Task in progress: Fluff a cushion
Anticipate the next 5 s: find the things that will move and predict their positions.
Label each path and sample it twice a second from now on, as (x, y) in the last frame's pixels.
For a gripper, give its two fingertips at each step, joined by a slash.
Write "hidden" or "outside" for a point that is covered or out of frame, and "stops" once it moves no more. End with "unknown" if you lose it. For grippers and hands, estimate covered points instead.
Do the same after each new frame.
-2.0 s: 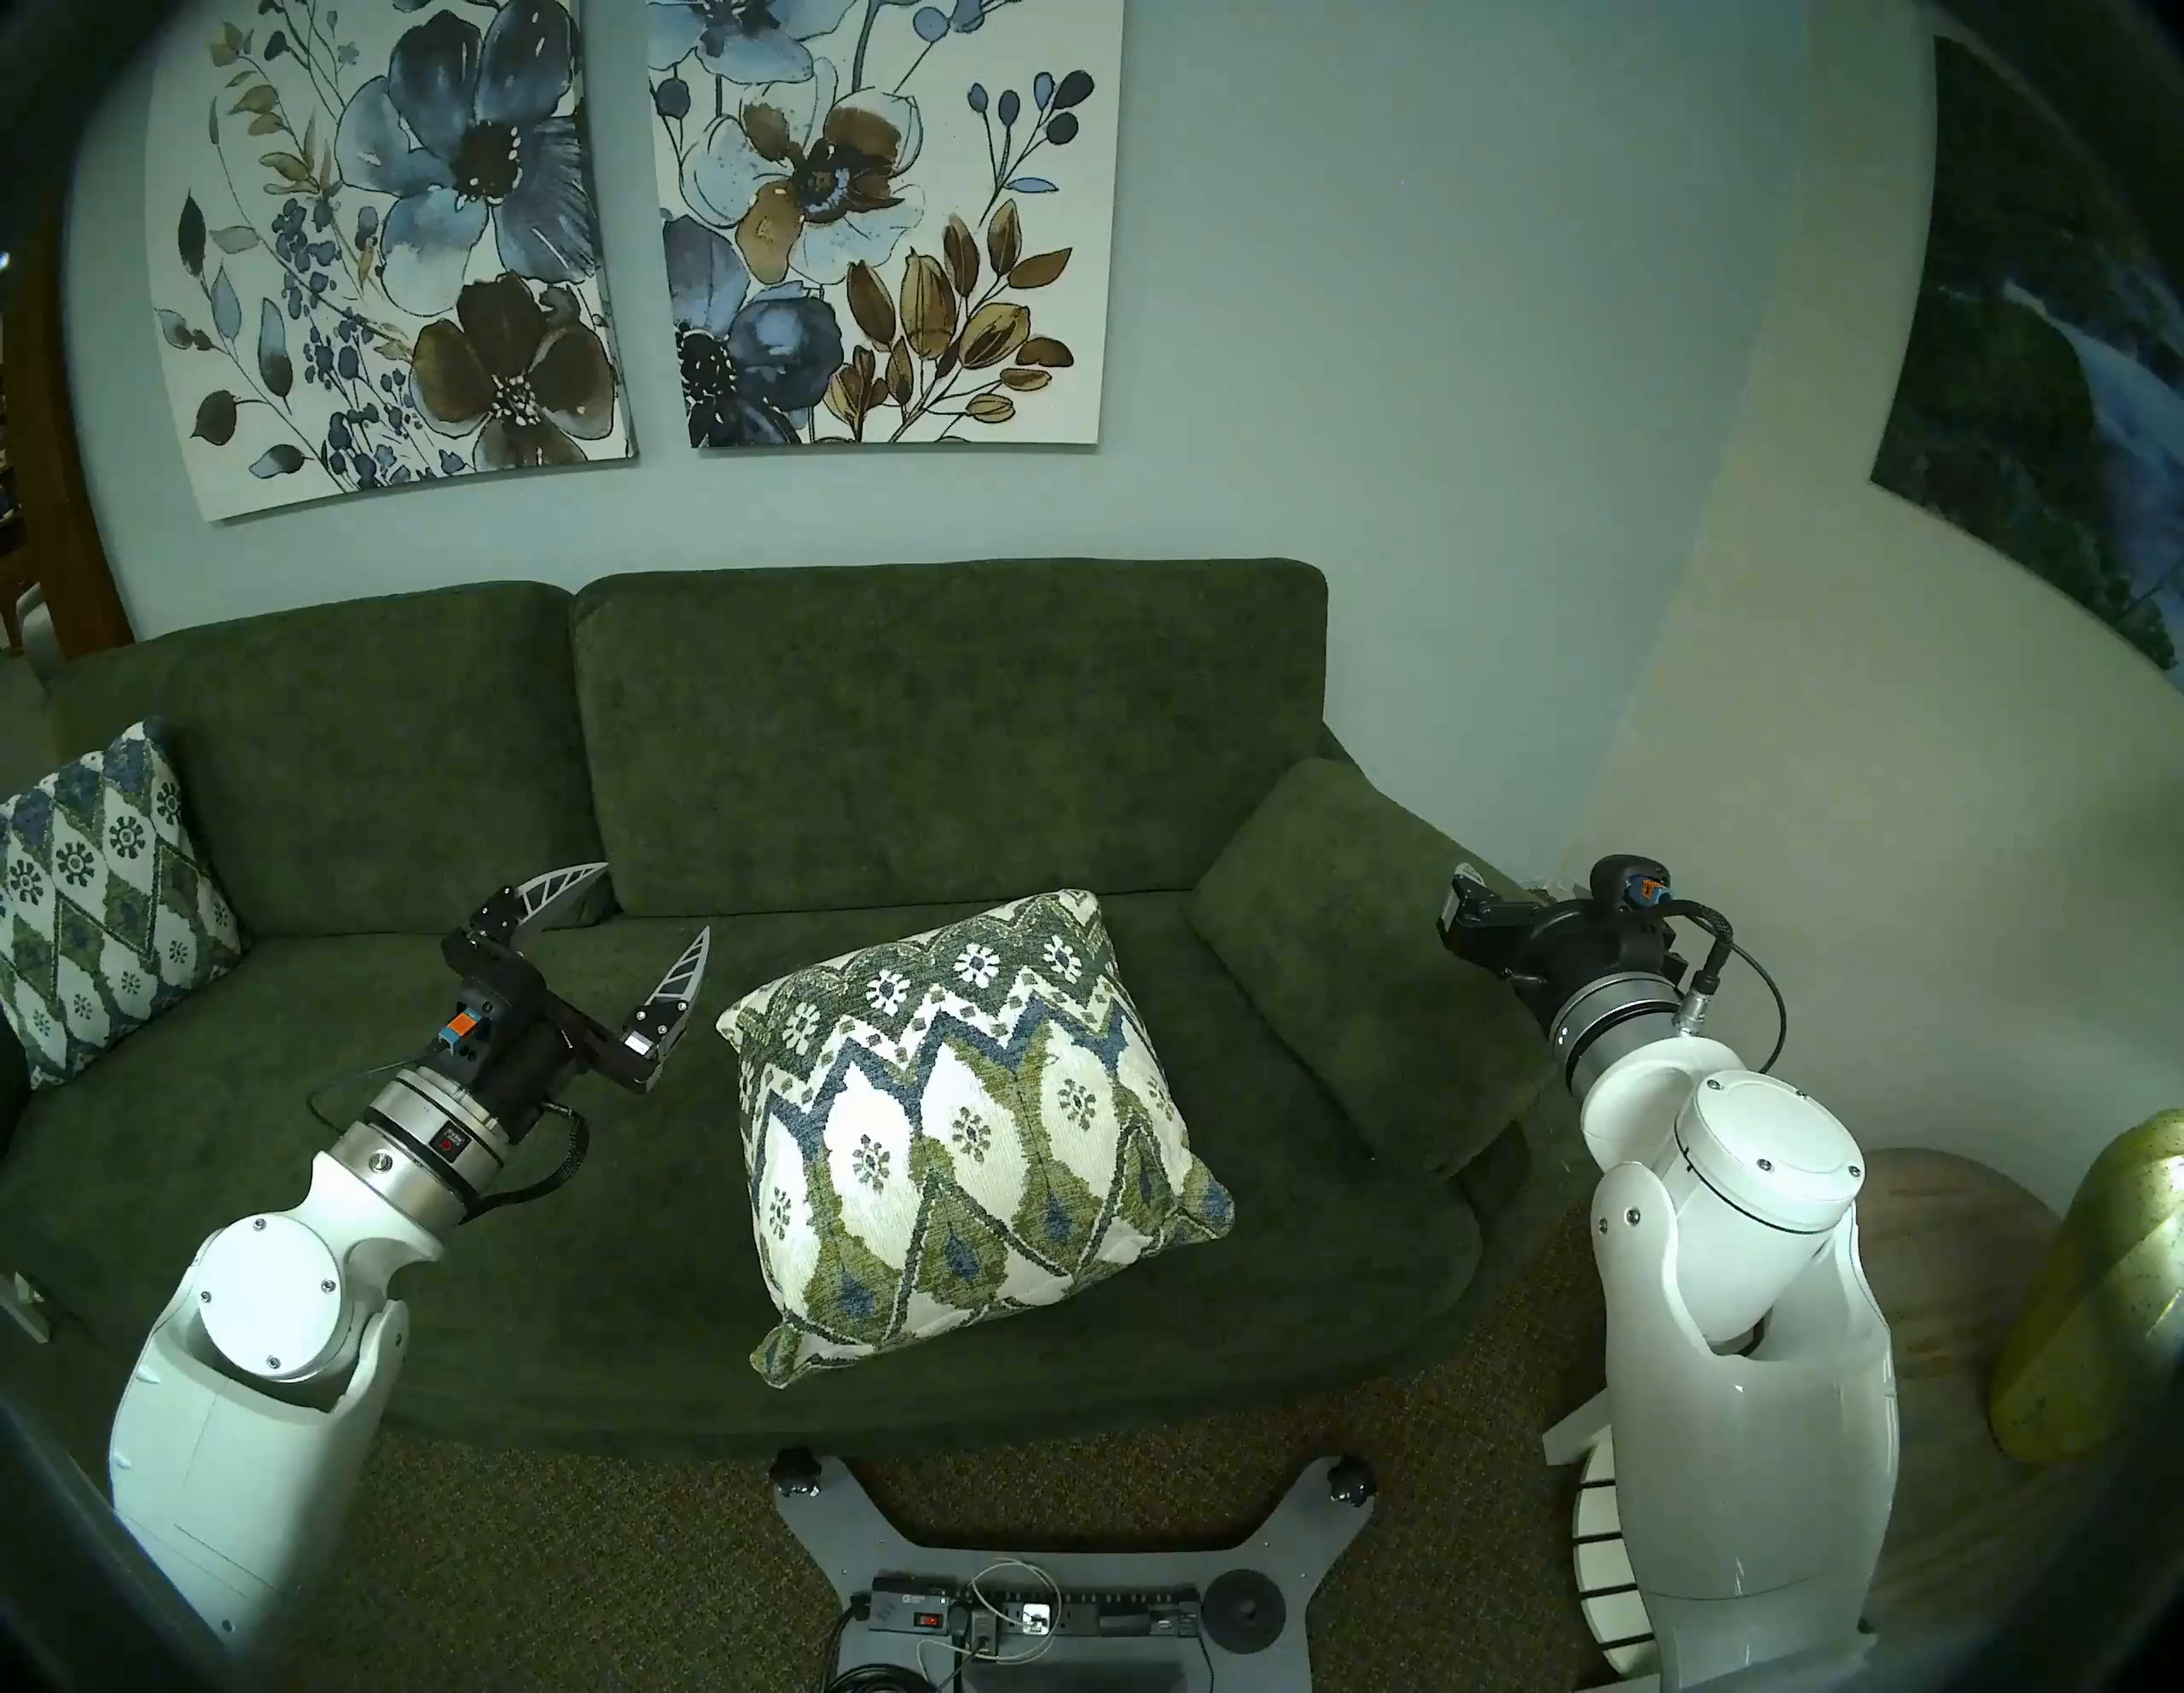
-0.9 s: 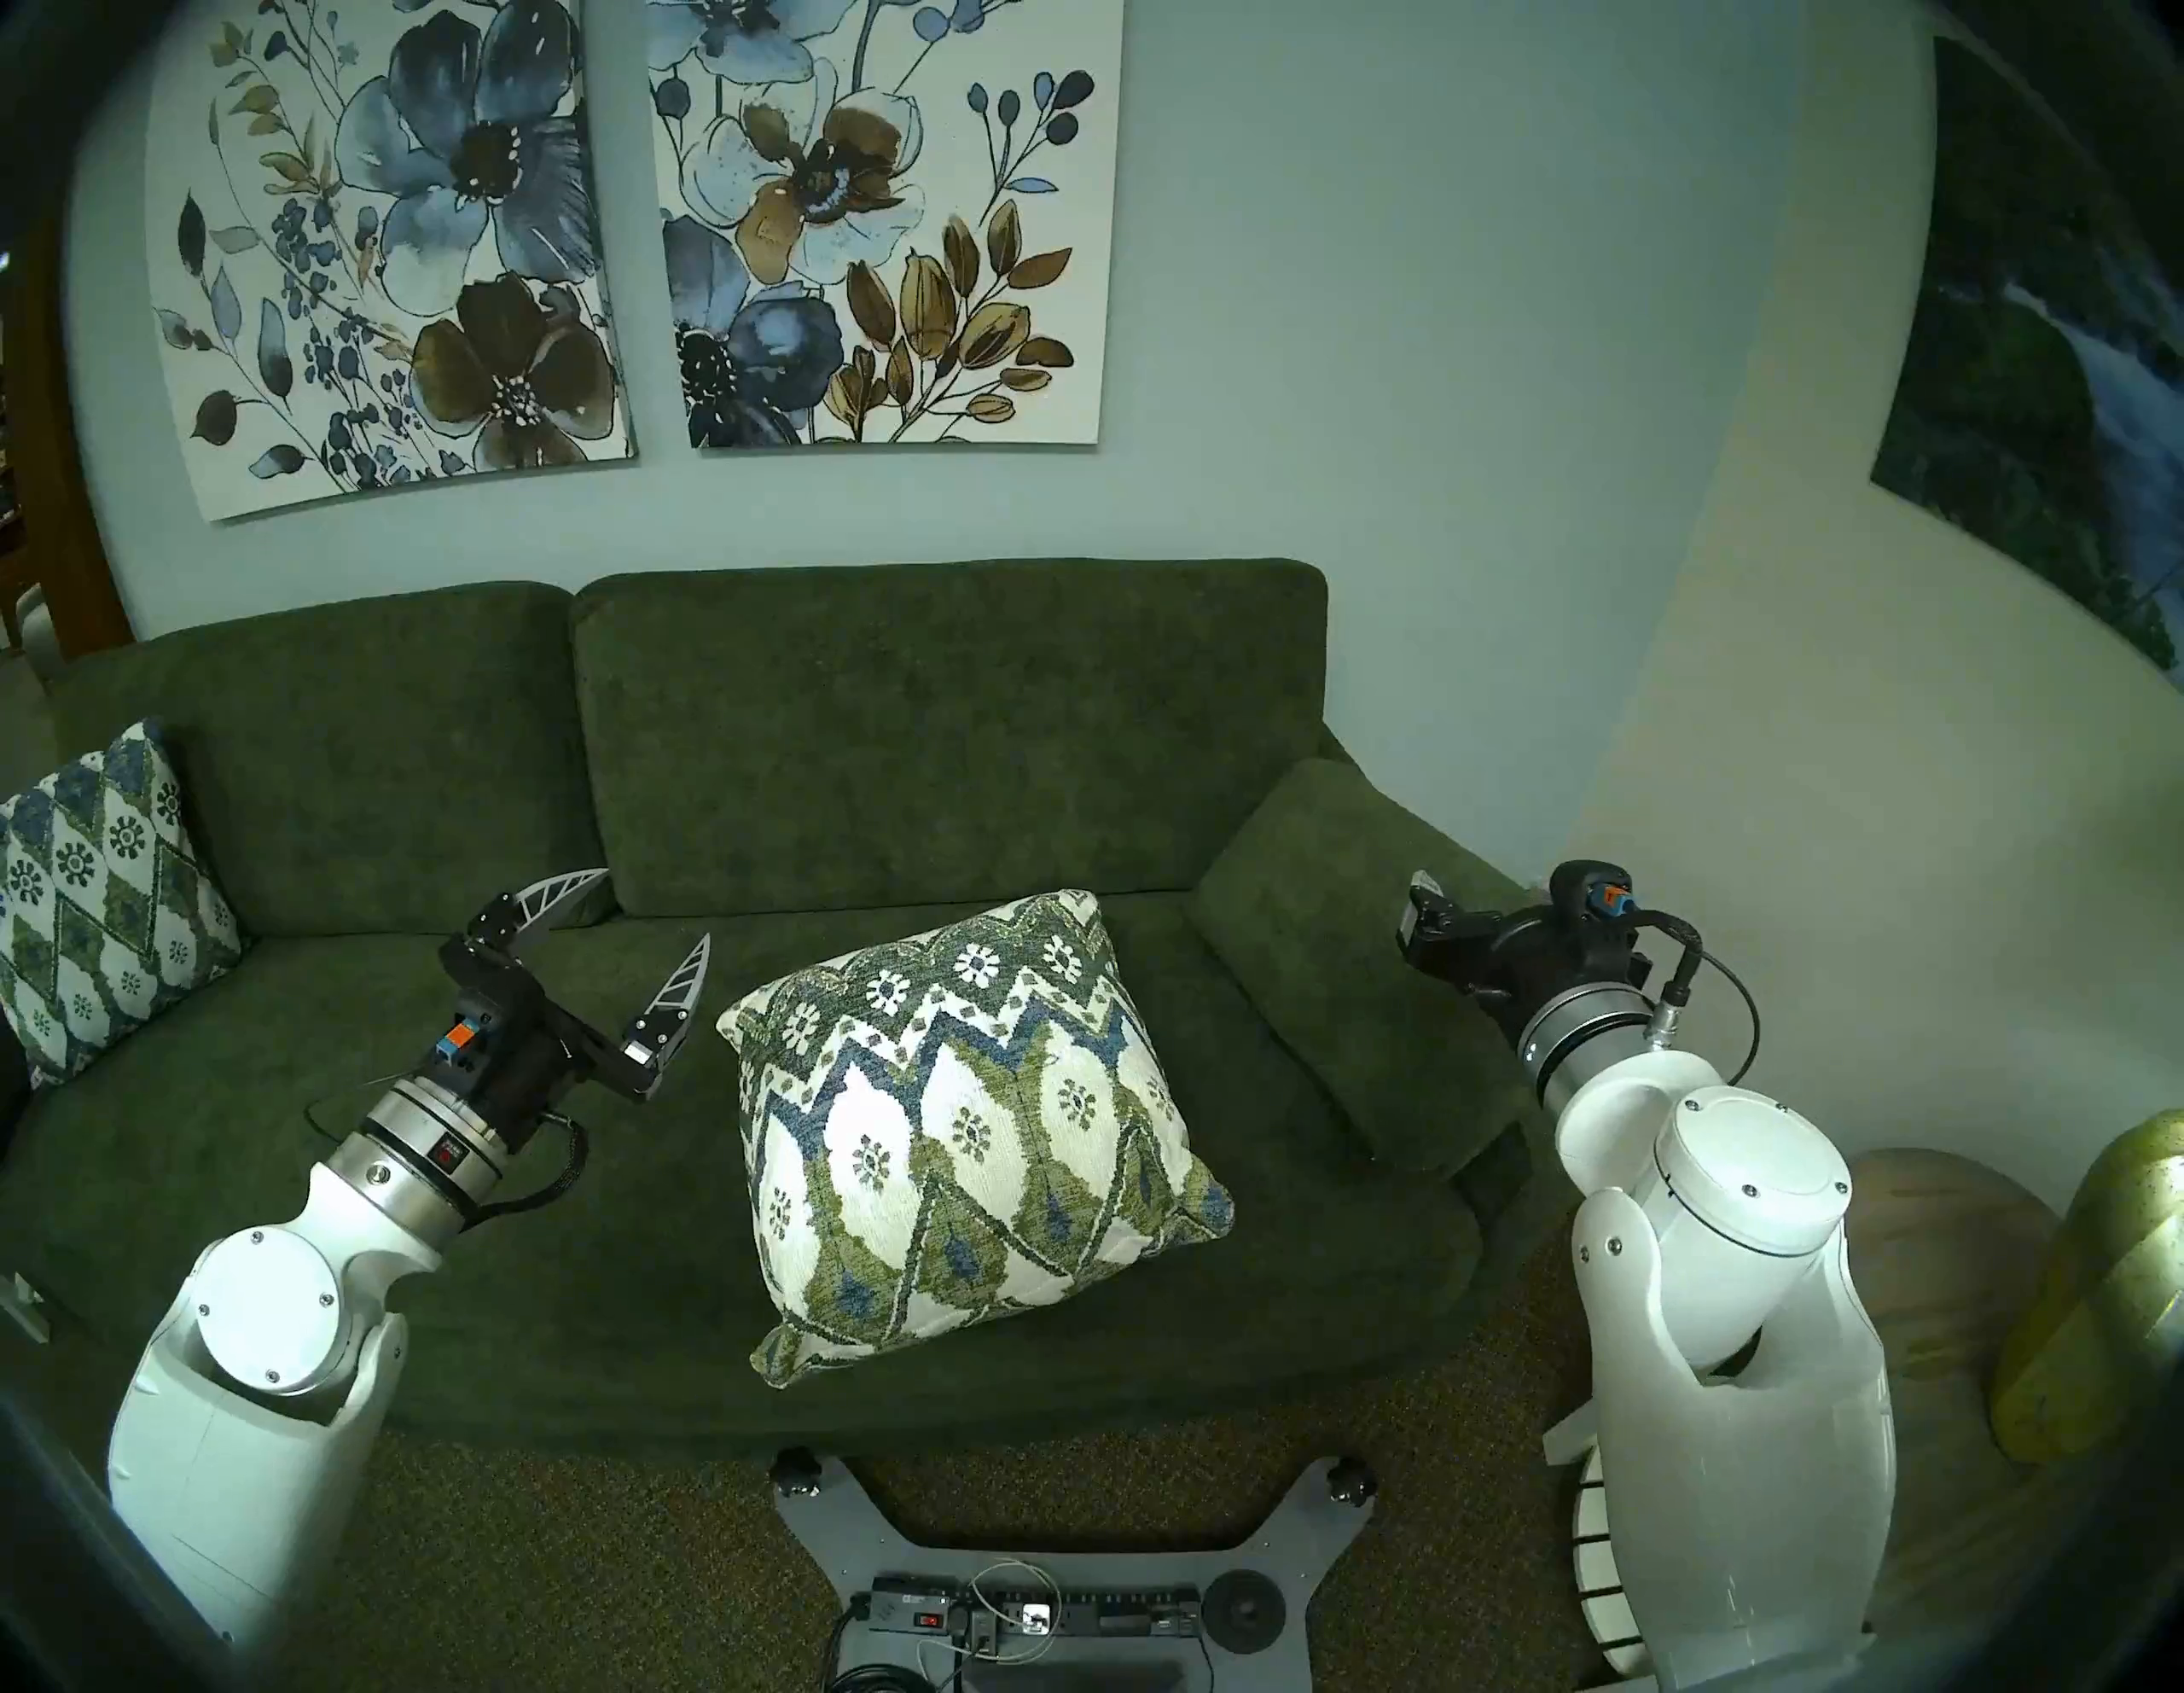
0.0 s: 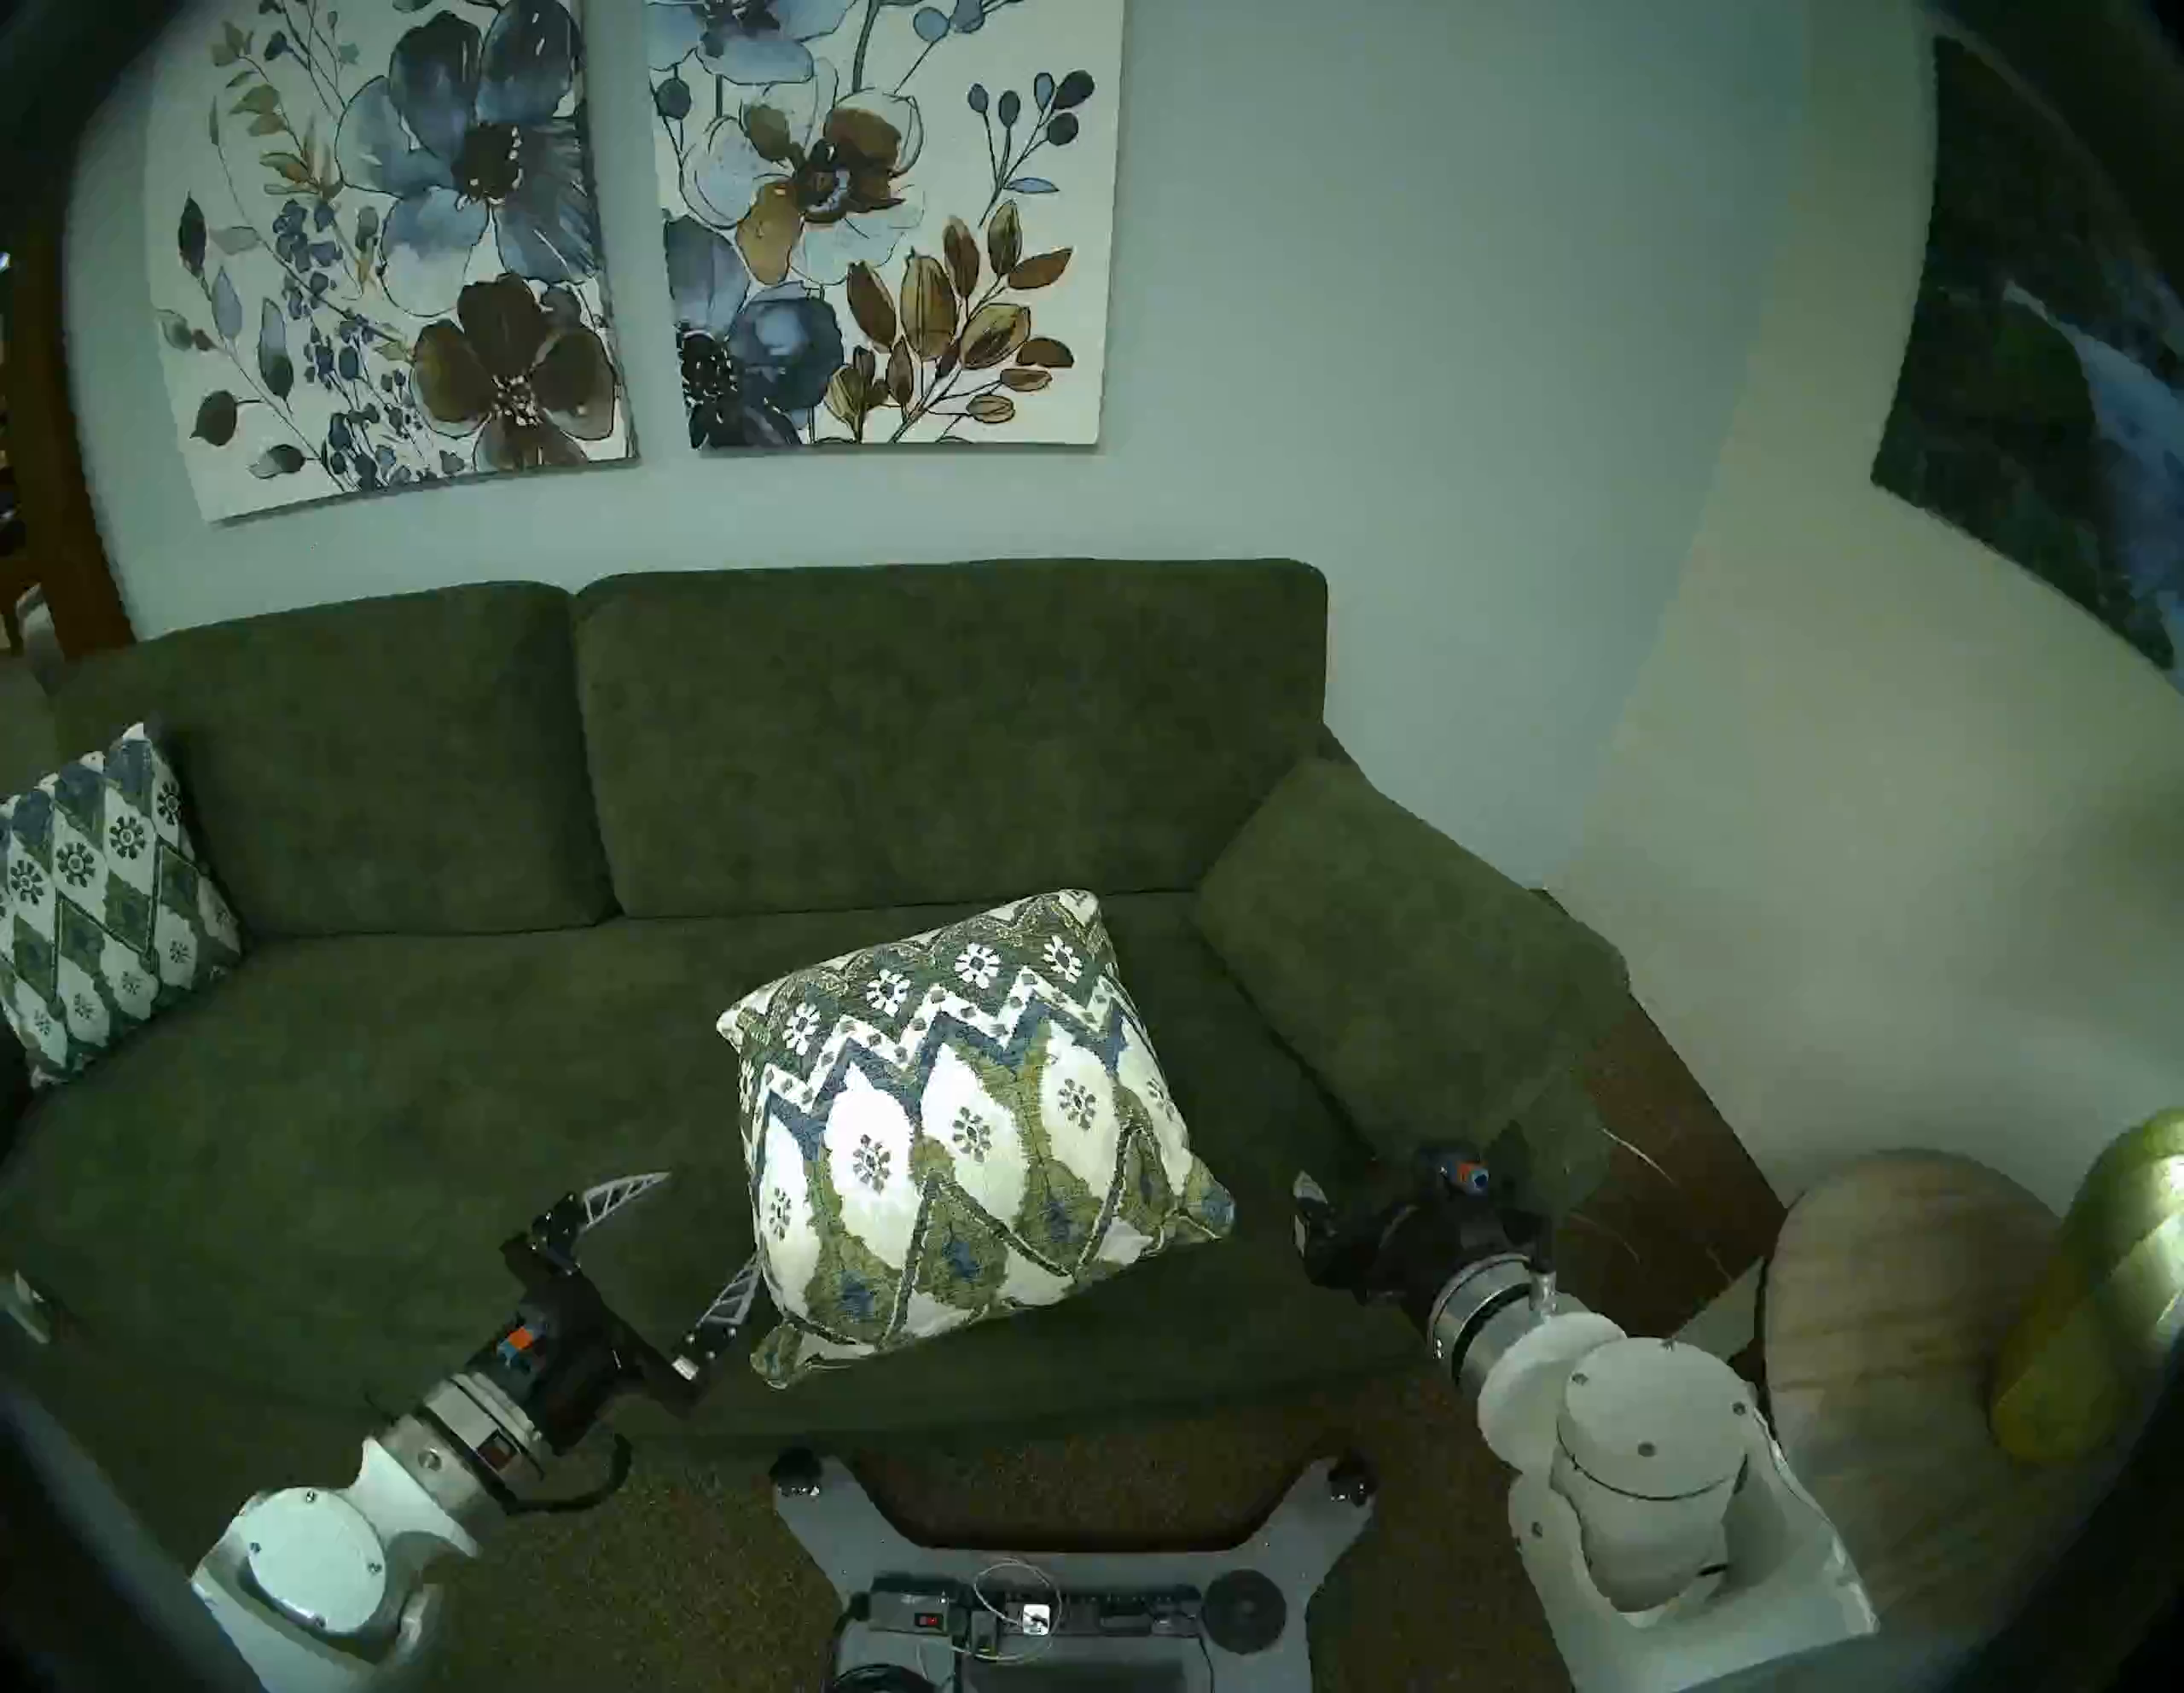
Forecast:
robot's left gripper: (621, 1212)/(713, 1285) (638, 1278)/(729, 1359) (645, 1323)/(732, 1395) (655, 1352)/(741, 1424) (676, 1394)/(757, 1465) (689, 1373)/(769, 1436) (721, 1351)/(798, 1411) (741, 1333)/(796, 1374) (767, 1333)/(770, 1335) (758, 1344)/(760, 1346) (741, 1312)/(744, 1314)
robot's right gripper: (1435, 1188)/(1327, 1210) (1382, 1285)/(1284, 1331) (1349, 1224)/(1253, 1277) (1360, 1225)/(1266, 1281) (1326, 1234)/(1239, 1292) (1301, 1211)/(1218, 1268) (1309, 1198)/(1228, 1252) (1310, 1191)/(1229, 1247) (1281, 1220)/(1205, 1278) (1268, 1178)/(1193, 1234) (1214, 1191)/(1211, 1193)

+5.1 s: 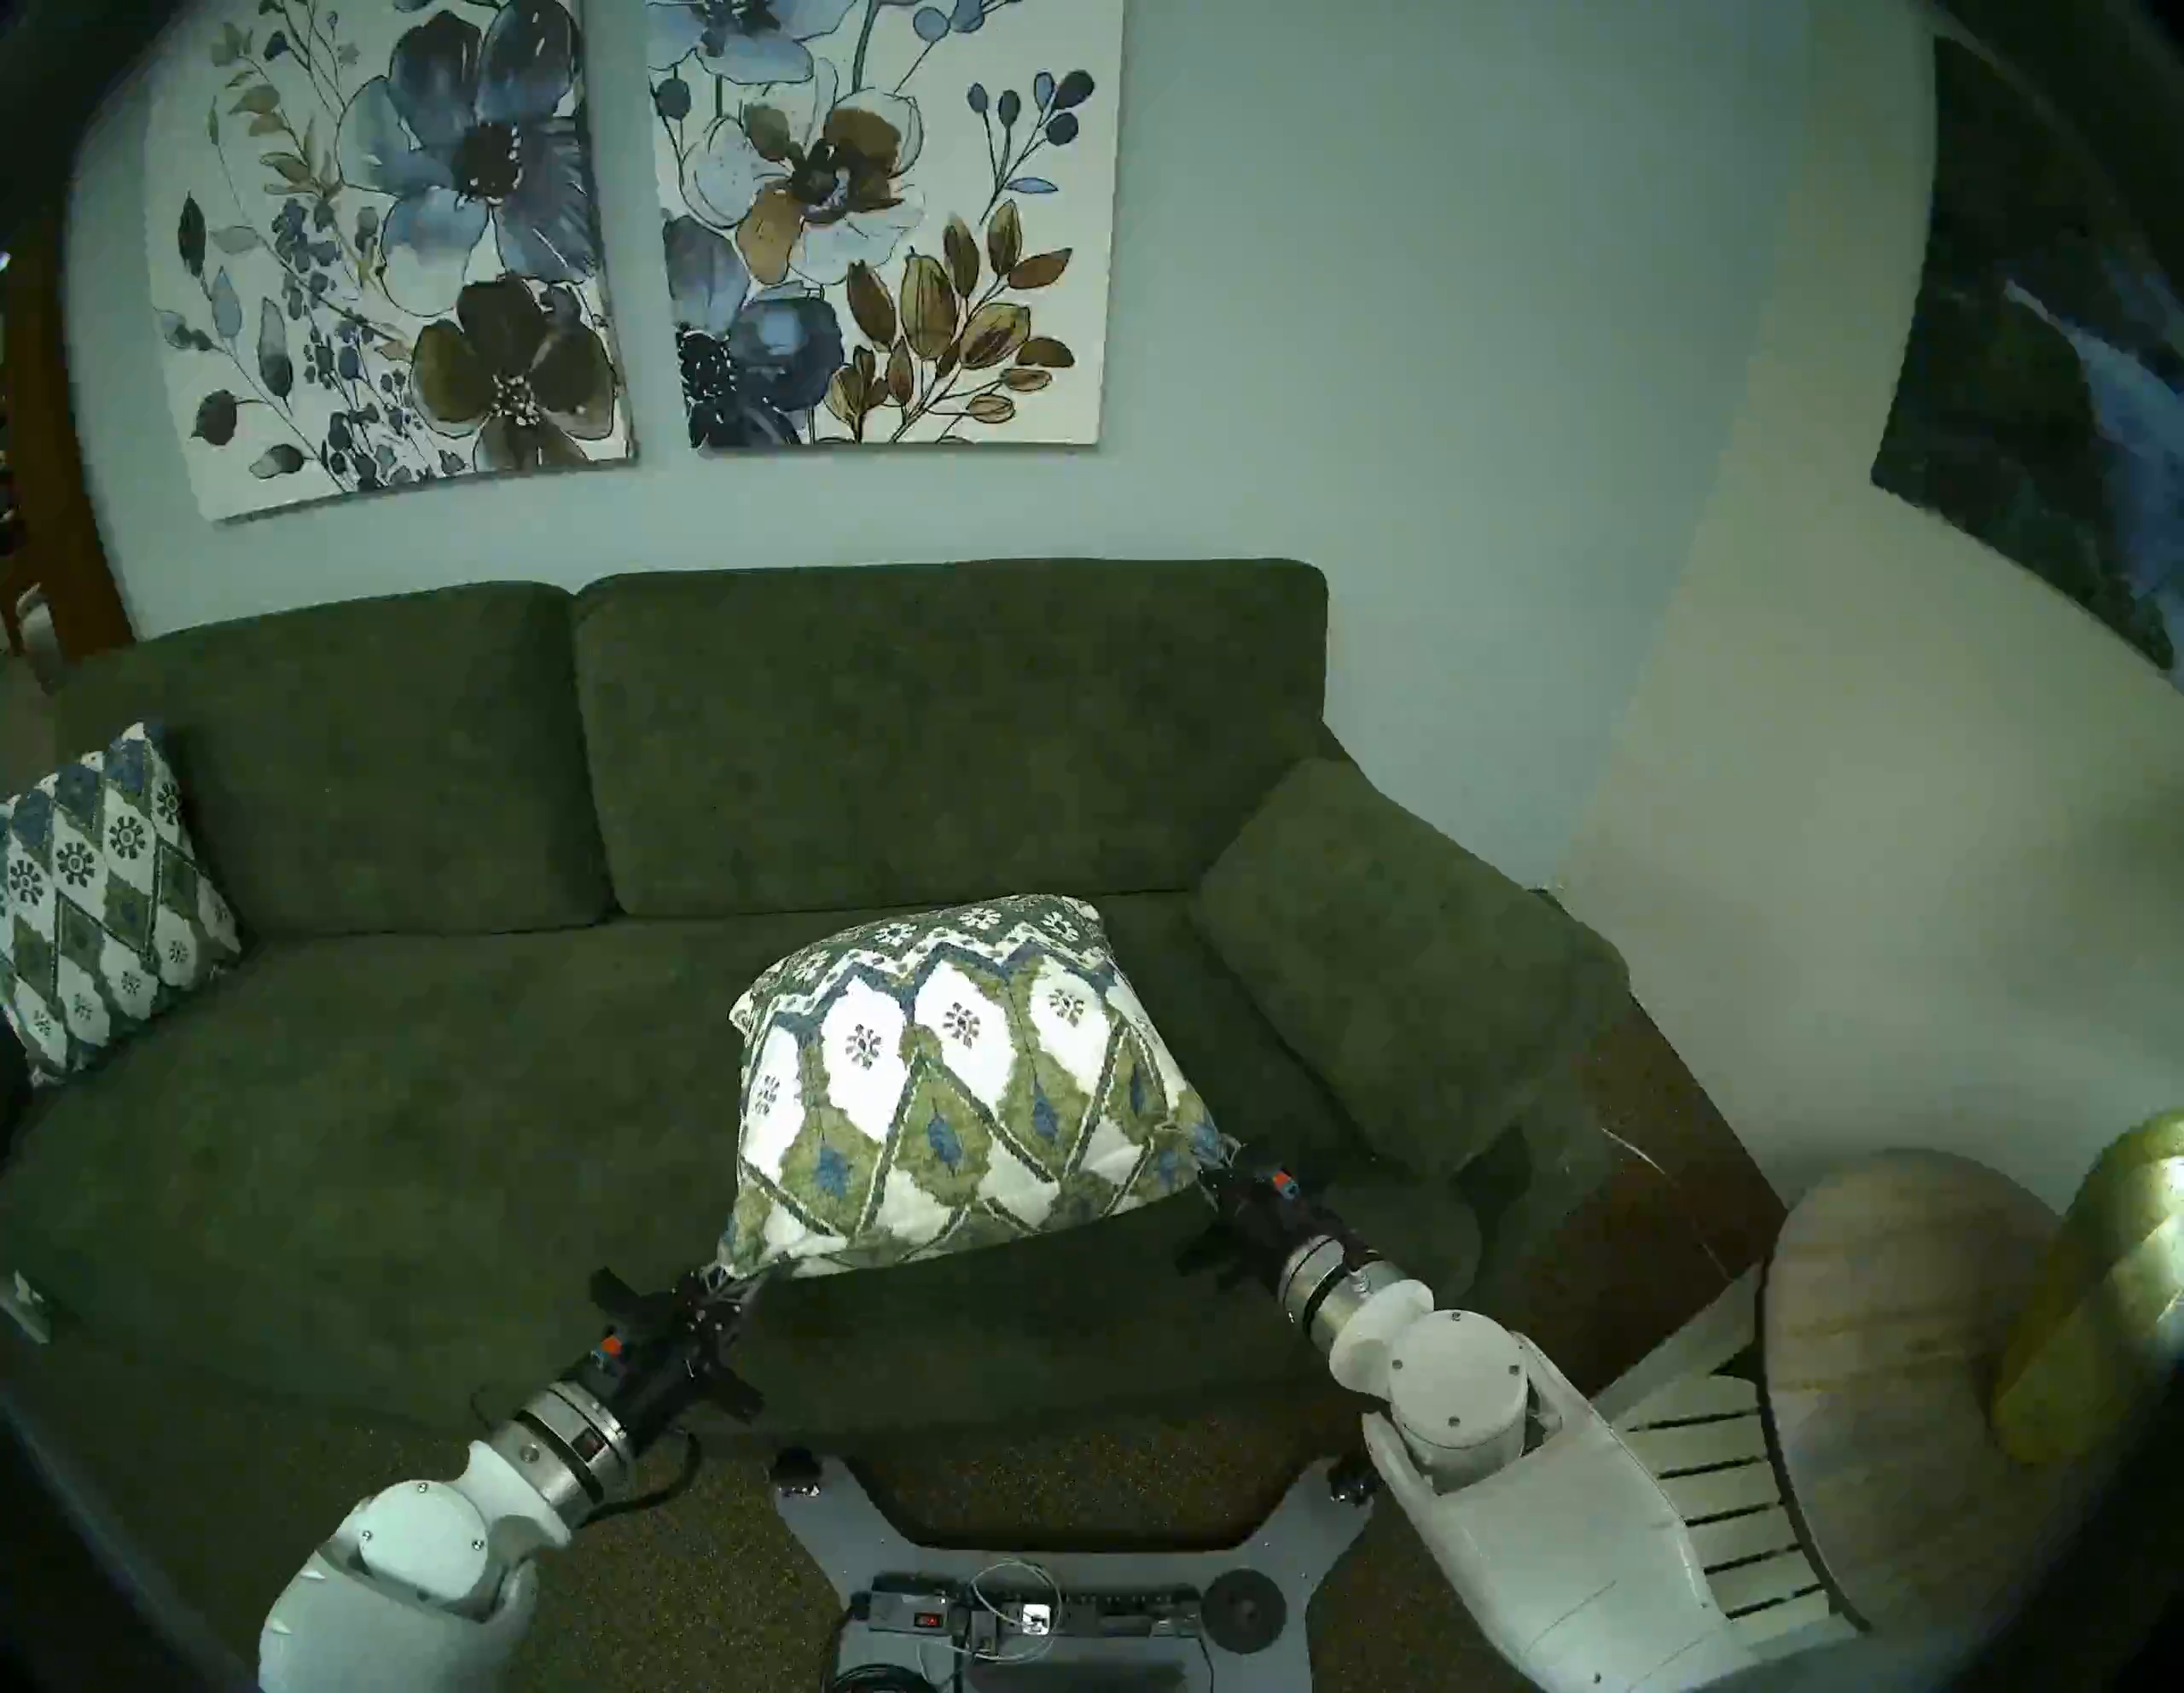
green and white patterned cushion: (959, 1092) (932, 1007) (939, 1002) (952, 985) (961, 806) (968, 846) (978, 1046) (976, 1081) (959, 978) (942, 778) (996, 915)
robot's left gripper: (730, 1283)/(733, 1286) (644, 1083)/(648, 1085) (622, 994)/(625, 997) (625, 930)/(629, 933) (579, 673)/(583, 678) (563, 583)/(567, 587) (693, 1022)/(696, 1025) (756, 1170)/(759, 1172) (662, 942)/(666, 945) (567, 664)/(572, 668) (631, 810)/(635, 814)
robot's right gripper: (1217, 1169)/(1215, 1171) (1213, 1030)/(1211, 1031) (1218, 944)/(1216, 945) (1234, 909)/(1231, 910) (1287, 695)/(1284, 696) (1330, 594)/(1326, 594) (1239, 1012)/(1236, 1013) (1195, 1093)/(1193, 1094) (1211, 931)/(1209, 932) (1262, 707)/(1258, 707) (1294, 777)/(1291, 777)

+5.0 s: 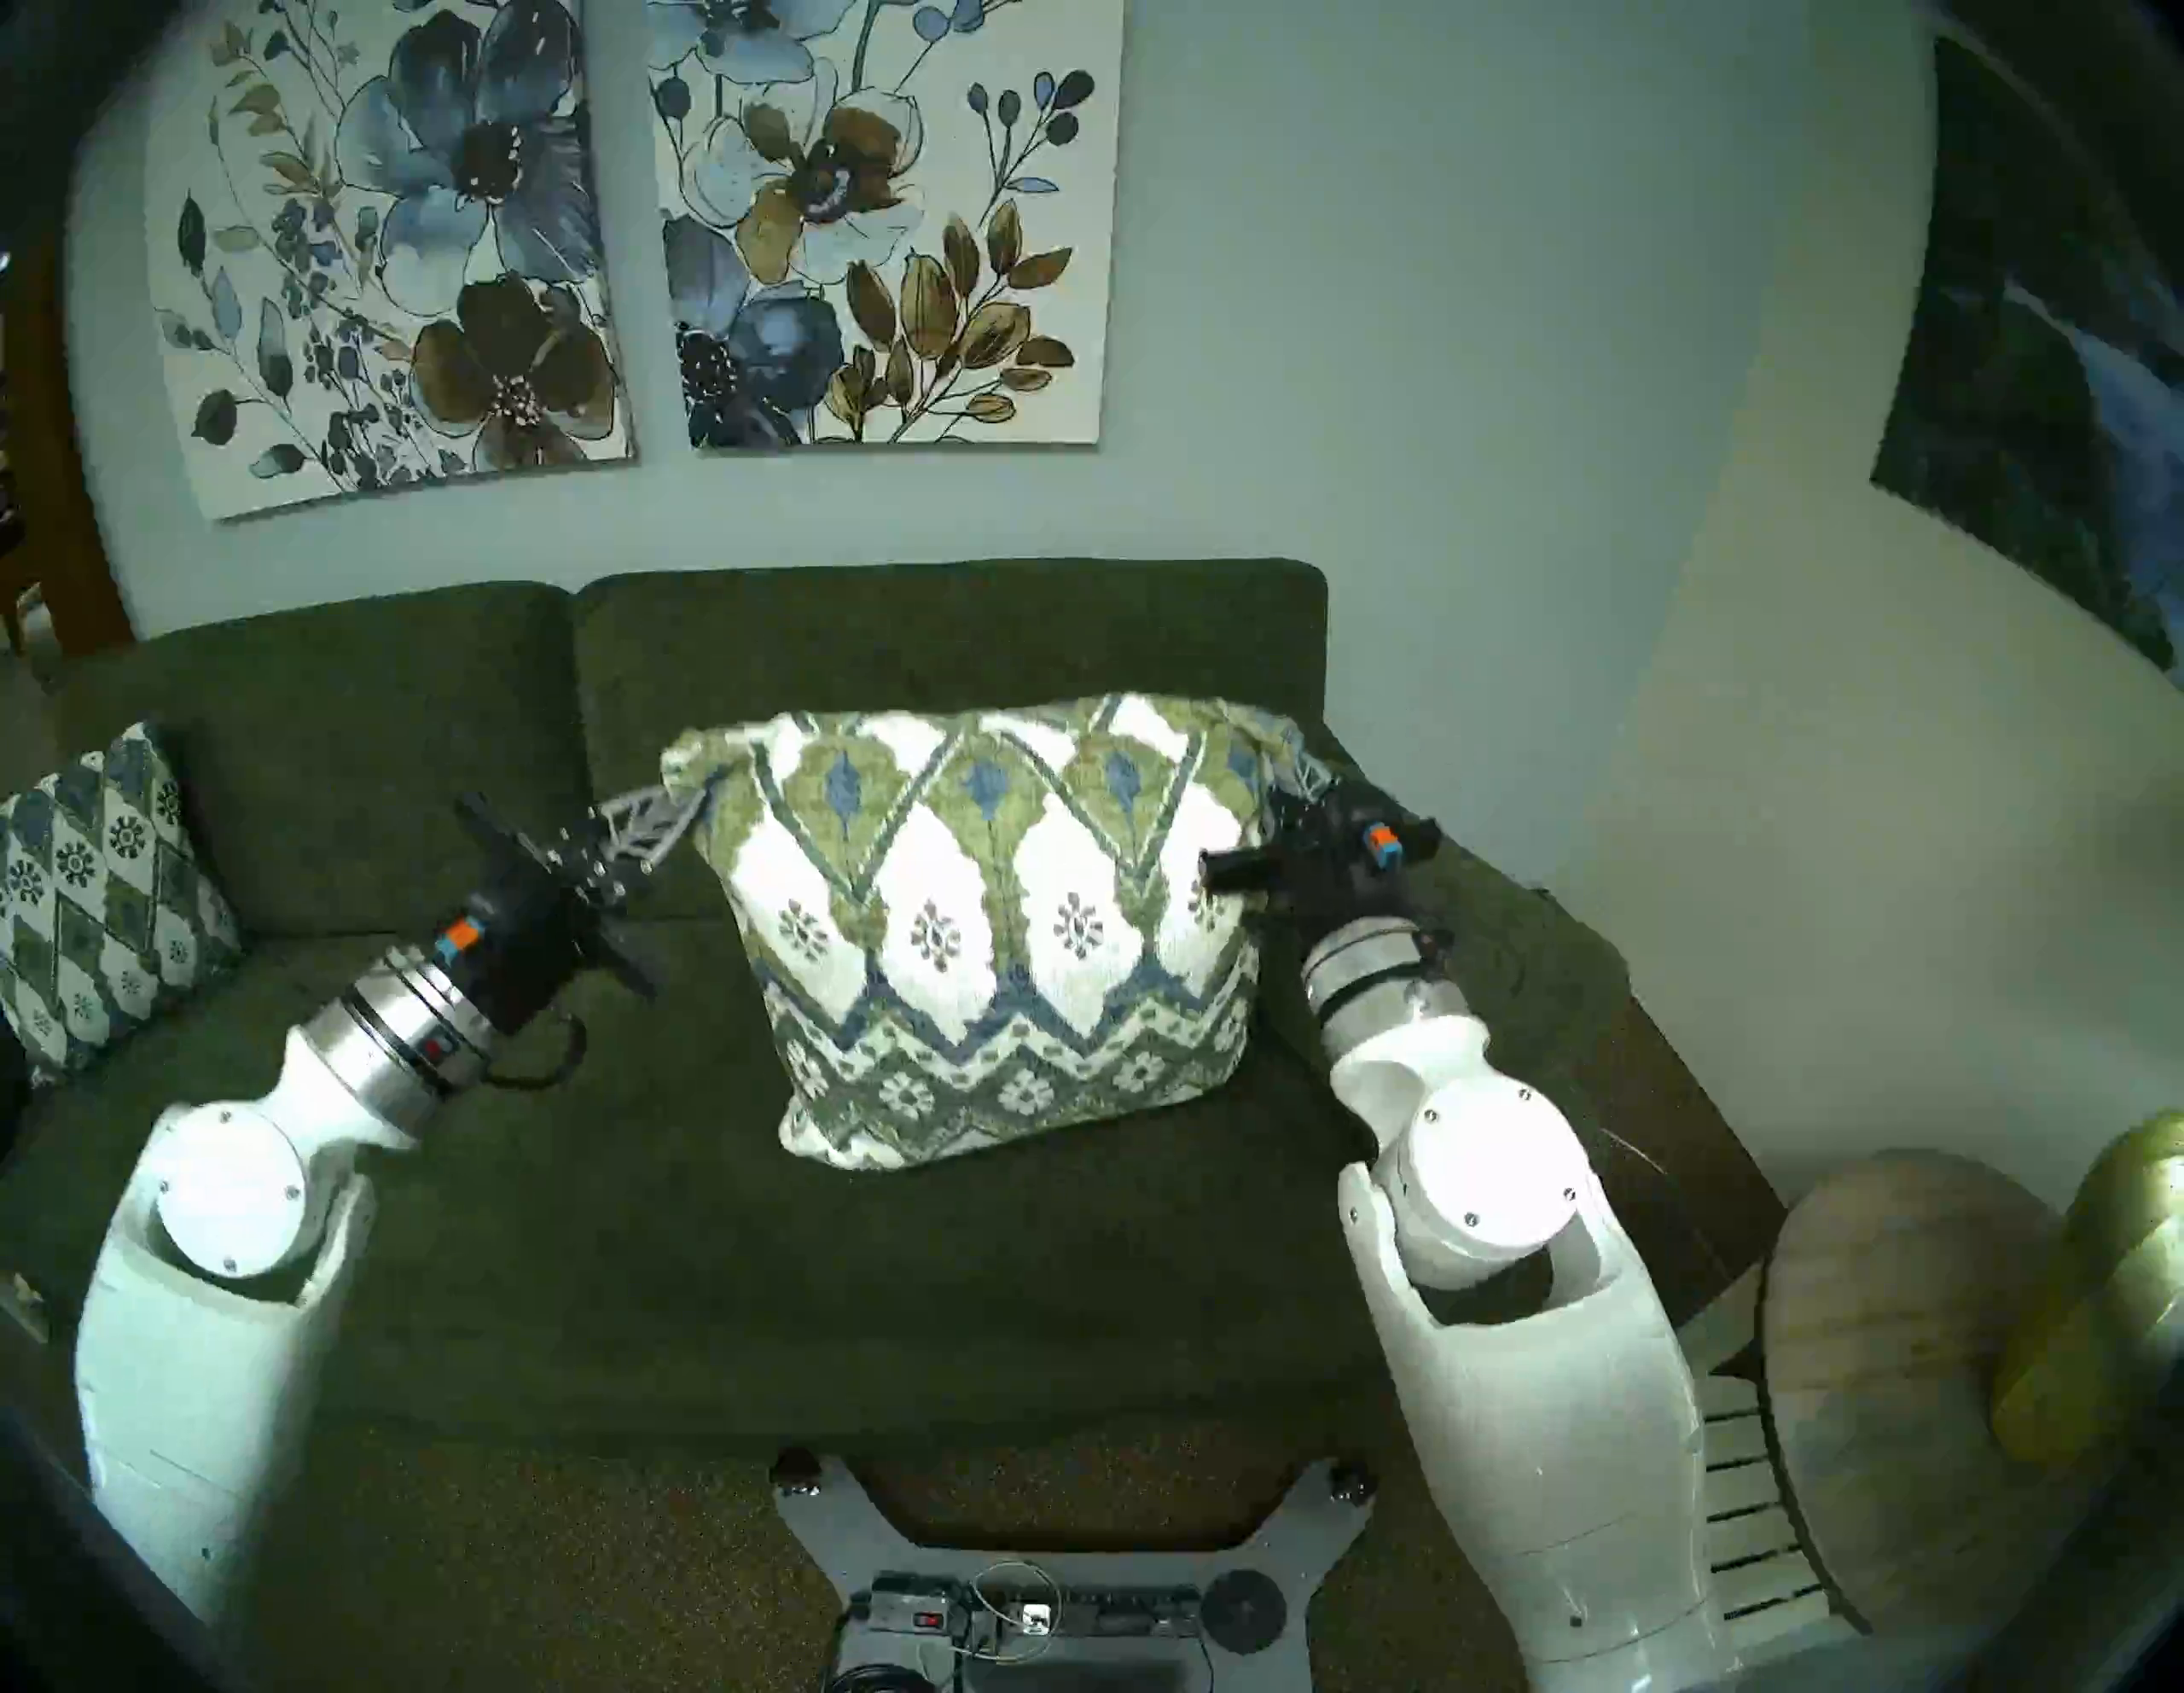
green and white patterned cushion: (996, 915) (1024, 1106) (1021, 1037) (1005, 852) (996, 850) (996, 1004) (991, 1080) (979, 1042) (980, 990) (984, 934) (993, 924)
robot's left gripper: (631, 810)/(635, 814) (769, 1149)/(772, 1152) (732, 1031)/(735, 1034) (639, 751)/(643, 755) (601, 666)/(606, 670) (743, 1108)/(746, 1111) (734, 1113)/(737, 1117) (699, 995)/(702, 998) (657, 845)/(660, 848) (640, 738)/(643, 742) (759, 1002)/(761, 1005)
robot's right gripper: (1294, 777)/(1291, 777) (1261, 1079)/(1258, 1079) (1262, 954)/(1259, 954) (1284, 748)/(1281, 748) (1320, 694)/(1316, 695) (1250, 1067)/(1247, 1068) (1239, 1043)/(1237, 1044) (1222, 948)/(1219, 949) (1206, 844)/(1203, 845) (1217, 745)/(1214, 746) (1239, 930)/(1237, 931)

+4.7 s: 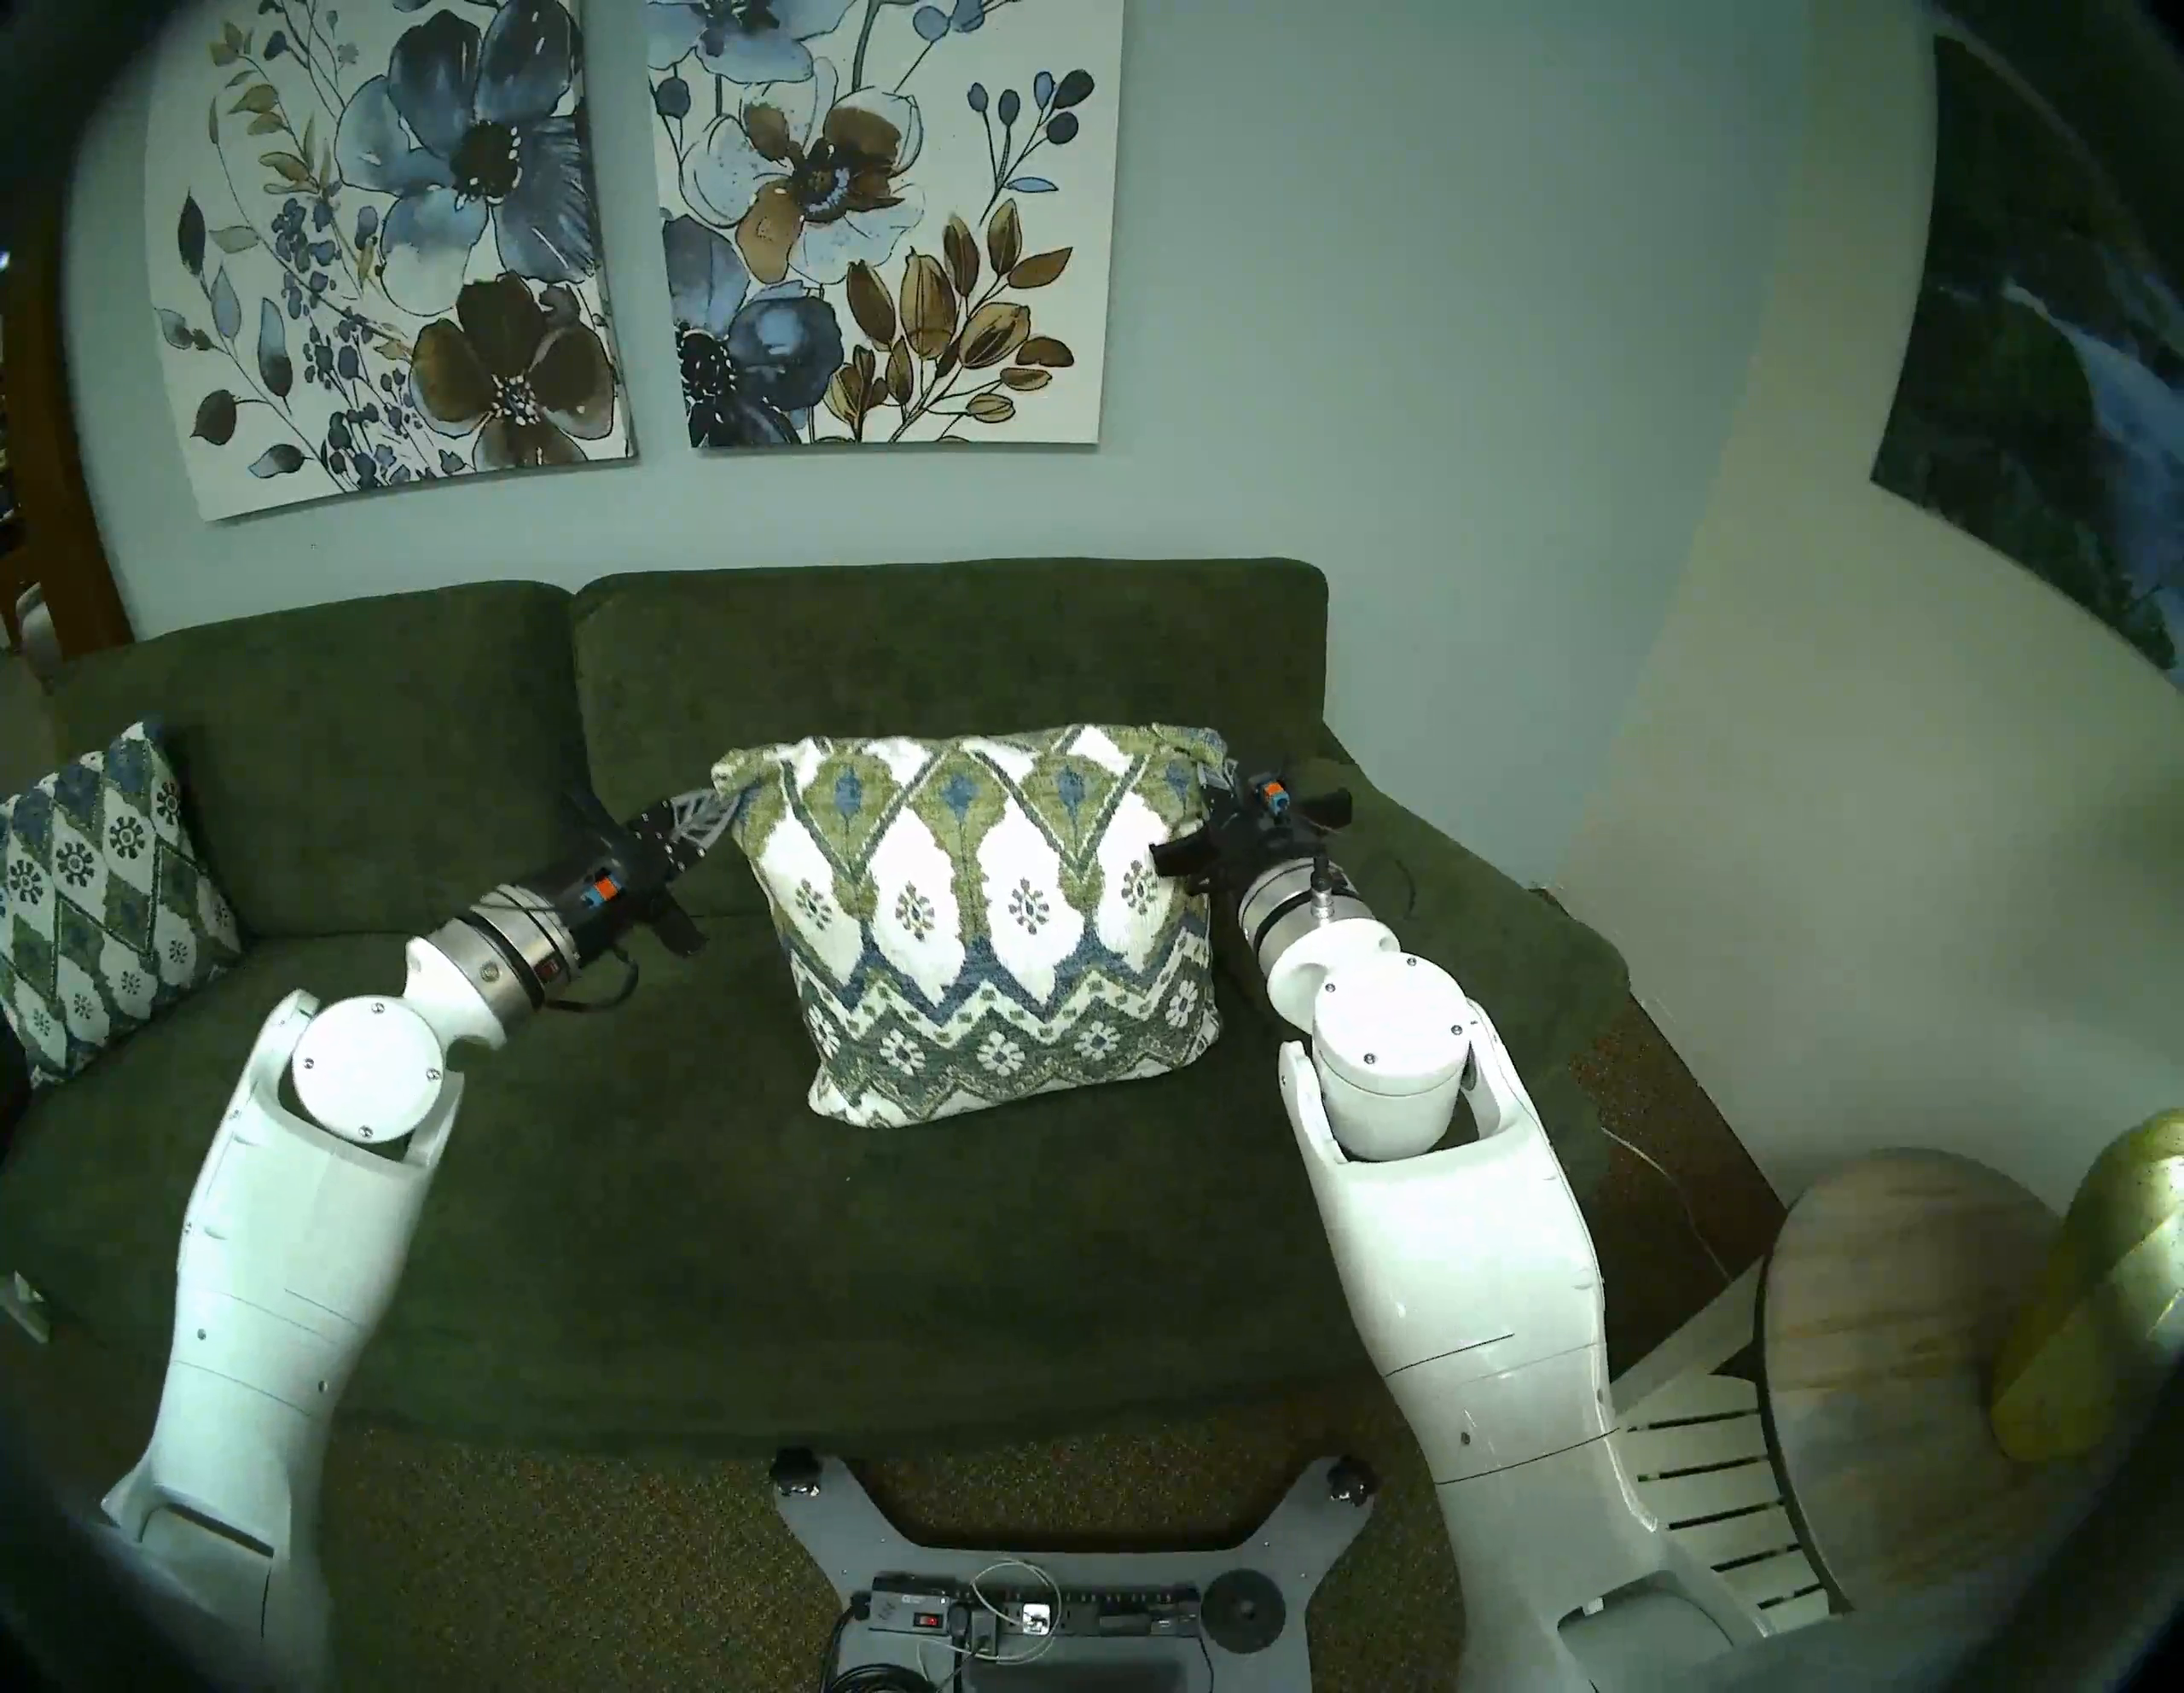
green and white patterned cushion: (986, 911) (998, 932) (1010, 952) (1000, 911) (993, 826) (993, 873) (988, 884) (978, 837) (976, 847) (988, 897) (1029, 933)
robot's left gripper: (681, 800)/(684, 804) (757, 1013)/(759, 1016) (733, 886)/(736, 889) (719, 799)/(721, 802) (710, 725)/(712, 728) (746, 822)/(748, 825) (739, 773)/(741, 776) (728, 711)/(730, 715) (725, 708)/(727, 712) (784, 892)/(785, 894) (785, 1036)/(787, 1039)
robot's right gripper: (1225, 777)/(1223, 778) (1239, 932)/(1236, 933) (1226, 836)/(1223, 837) (1213, 777)/(1210, 777) (1205, 708)/(1203, 709) (1191, 810)/(1189, 811) (1185, 769)/(1183, 770) (1181, 722)/(1179, 722) (1171, 711)/(1169, 711) (1170, 853)/(1168, 854) (1222, 943)/(1220, 943)

